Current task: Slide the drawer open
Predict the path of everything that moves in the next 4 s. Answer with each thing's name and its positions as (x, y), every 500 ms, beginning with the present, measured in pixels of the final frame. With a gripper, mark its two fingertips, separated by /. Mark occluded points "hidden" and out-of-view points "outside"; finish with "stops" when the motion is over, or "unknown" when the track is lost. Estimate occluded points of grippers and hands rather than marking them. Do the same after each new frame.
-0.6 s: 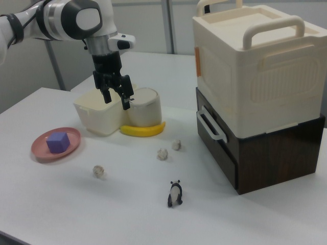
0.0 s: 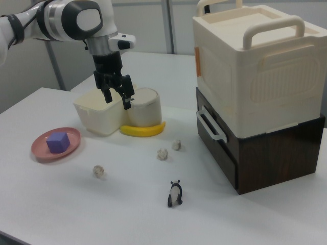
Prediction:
dark wooden drawer with silver handle: (217, 126) (217, 126) (217, 126) (217, 126) (217, 126) (217, 126) (217, 126) (214, 127) (207, 131)
gripper: (128, 108)/(111, 103) (132, 107)/(112, 102) (172, 109)/(147, 114) (199, 119)/(178, 127) (208, 124)/(192, 131) (208, 124)/(197, 129) (213, 122)/(201, 128) (209, 128)/(201, 132) (180, 124)/(172, 127)

